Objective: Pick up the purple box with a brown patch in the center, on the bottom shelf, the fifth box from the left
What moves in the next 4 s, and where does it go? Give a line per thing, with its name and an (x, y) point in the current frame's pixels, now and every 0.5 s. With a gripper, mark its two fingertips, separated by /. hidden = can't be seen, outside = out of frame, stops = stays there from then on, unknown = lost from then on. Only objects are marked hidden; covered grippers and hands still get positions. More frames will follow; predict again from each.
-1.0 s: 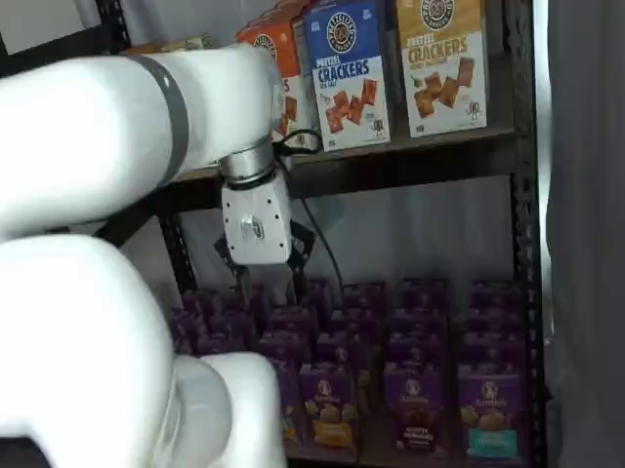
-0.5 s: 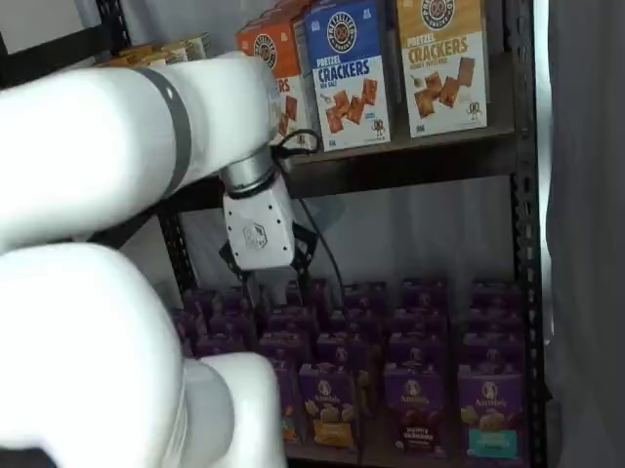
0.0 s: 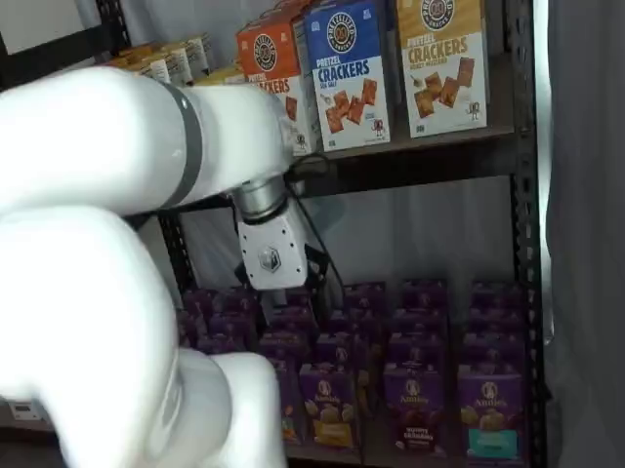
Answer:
gripper: (272, 314)/(317, 311) (284, 337)/(329, 335) (300, 355)/(343, 352) (314, 364)/(355, 362) (327, 373)/(367, 371) (342, 376)/(382, 374) (358, 369)/(396, 367) (368, 365)/(406, 363) (378, 358)/(415, 355)

